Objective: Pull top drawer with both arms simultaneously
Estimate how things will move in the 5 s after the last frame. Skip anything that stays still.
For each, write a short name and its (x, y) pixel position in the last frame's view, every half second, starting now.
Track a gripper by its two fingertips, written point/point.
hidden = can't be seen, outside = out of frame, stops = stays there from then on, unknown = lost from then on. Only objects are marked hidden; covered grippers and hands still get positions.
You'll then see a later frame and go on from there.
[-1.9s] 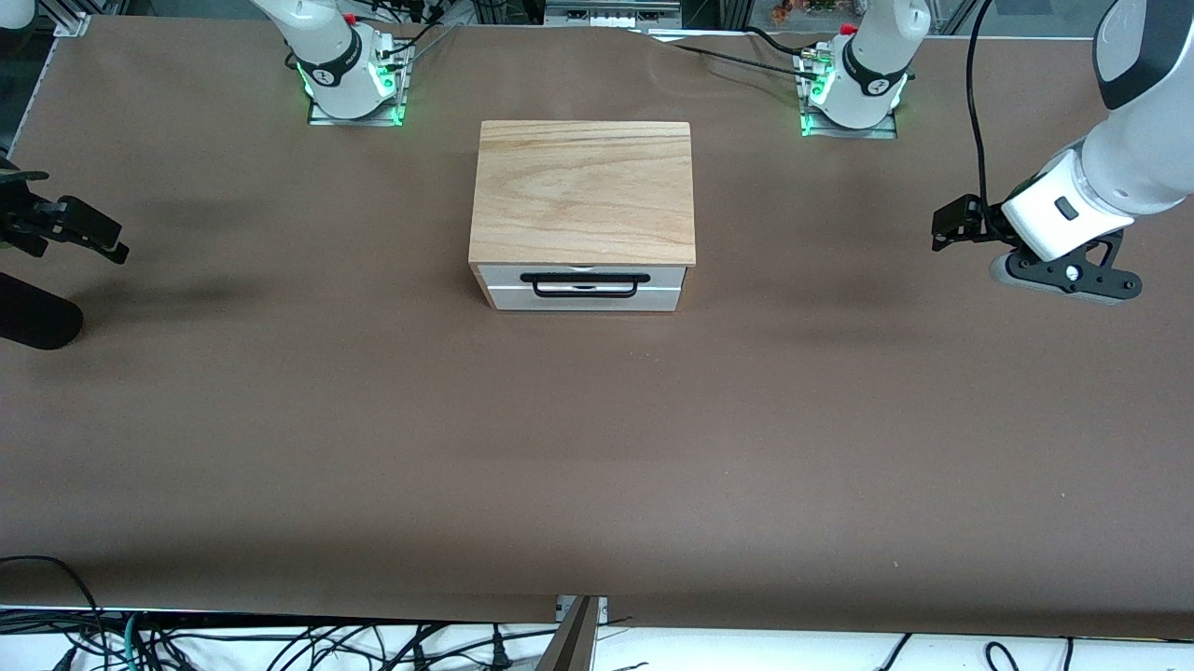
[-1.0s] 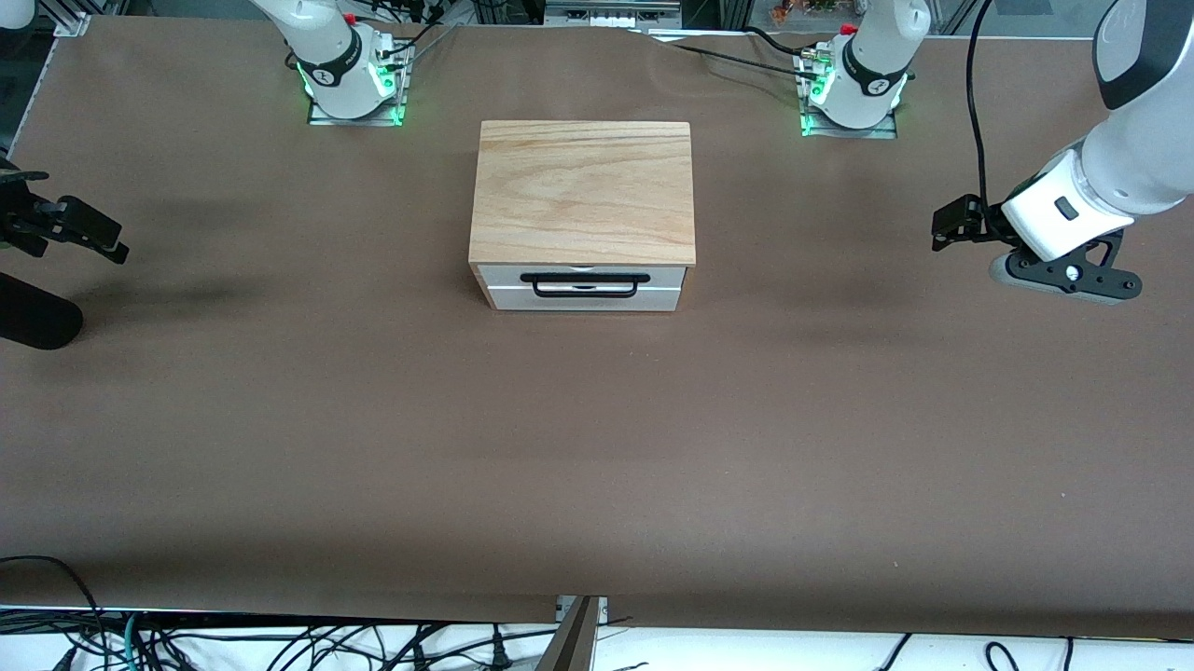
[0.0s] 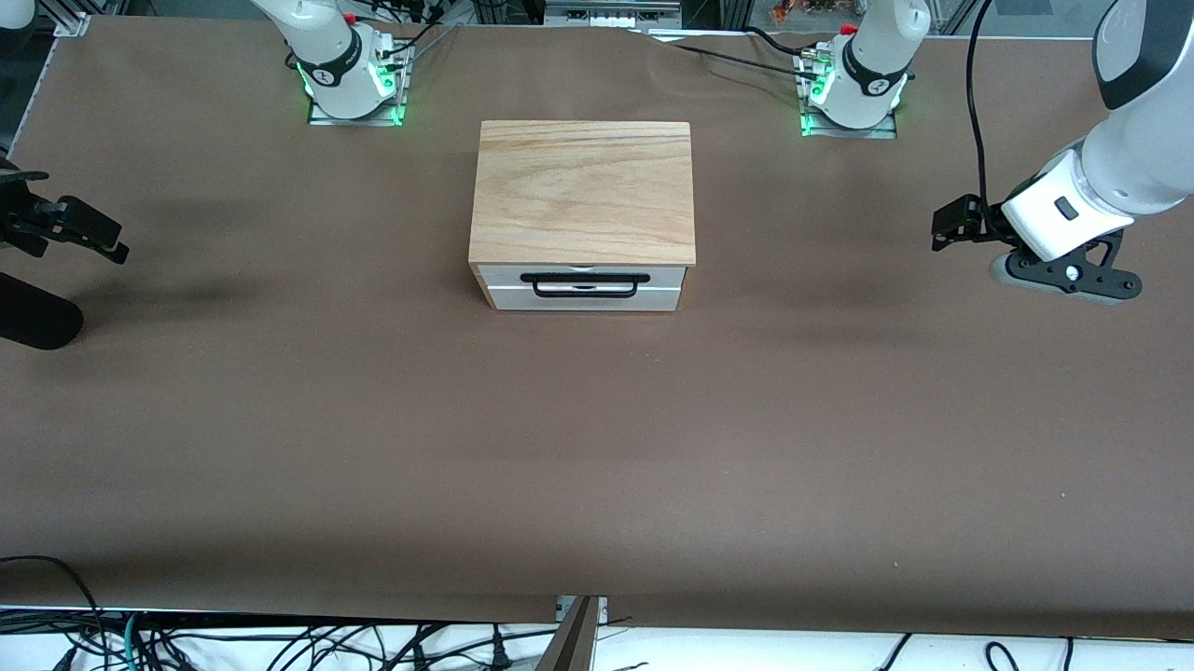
robot's left gripper: (937, 243)/(1007, 257) (937, 243)/(1007, 257) (937, 243)/(1007, 257) (937, 243)/(1007, 257) (936, 243)/(1005, 257) (860, 234)/(921, 256) (764, 269)/(805, 286) (702, 309)/(716, 329) (647, 311)/(648, 333) (625, 291)/(626, 310) (620, 284)/(621, 298)
robot's right gripper: (47, 251)/(121, 257) (47, 251)/(121, 257) (47, 251)/(121, 257) (48, 251)/(122, 258) (69, 259)/(141, 263) (123, 279)/(192, 279) (226, 296)/(274, 291) (322, 340)/(341, 327) (394, 349)/(395, 328) (480, 347)/(474, 325) (528, 340)/(522, 320)

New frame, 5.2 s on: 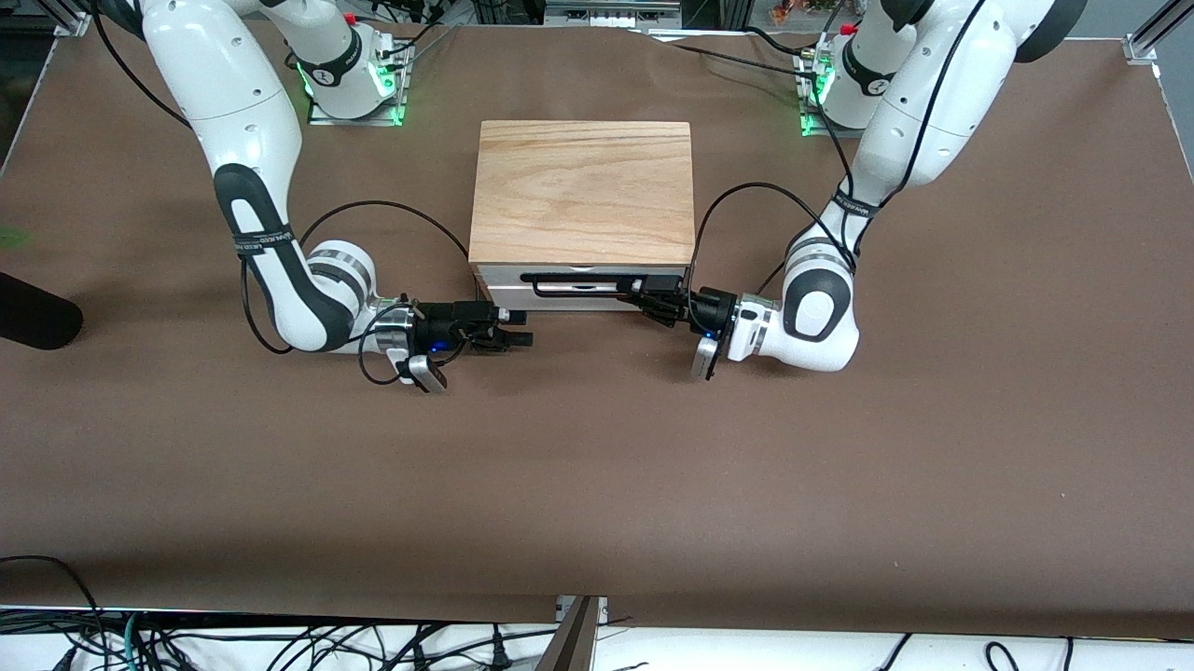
white-fronted wooden top drawer with black handle: (582, 214) (582, 214) (582, 214) (582, 214) (582, 215) (582, 218) (582, 221) (582, 236) (581, 257) (579, 279) (578, 297)
robot's left gripper: (618, 283)/(618, 293) (617, 285)/(618, 290) (617, 285)/(618, 290) (617, 285)/(618, 290) (617, 286)/(618, 290) (617, 286)/(618, 290) (617, 289)/(617, 294) (616, 310)/(617, 314) (615, 334)/(615, 338) (614, 356)/(614, 360) (610, 380)/(611, 384)
robot's right gripper: (535, 336)/(529, 316) (546, 314)/(539, 295) (558, 302)/(551, 286) (560, 297)/(555, 286) (557, 293)/(553, 283) (557, 289)/(555, 285) (556, 292)/(555, 289) (555, 314)/(553, 310) (553, 337)/(551, 334) (550, 359)/(549, 356) (547, 381)/(545, 378)

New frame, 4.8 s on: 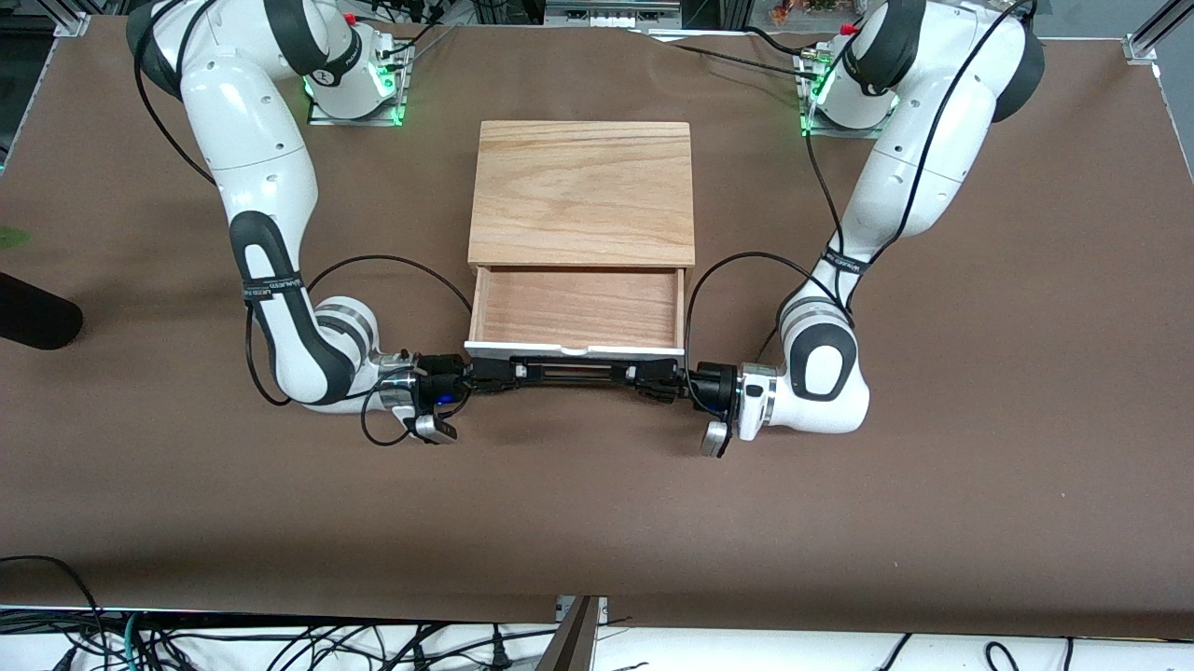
robot's left gripper: (611, 373)/(611, 376) (610, 386)/(610, 389) (606, 378)/(608, 386) (615, 376)/(617, 394) (639, 374)/(654, 395) (705, 364)/(735, 398) (807, 337)/(859, 375) (893, 279)/(960, 308) (946, 256)/(1019, 267) stops
robot's right gripper: (547, 373)/(546, 371) (547, 386)/(545, 384) (501, 427)/(495, 420) (451, 429)/(457, 422) (349, 418)/(379, 409) (261, 406)/(310, 401) (172, 380)/(233, 375) (51, 327)/(120, 327) (30, 273)/(102, 272) (64, 268)/(138, 264) (75, 269)/(149, 264)

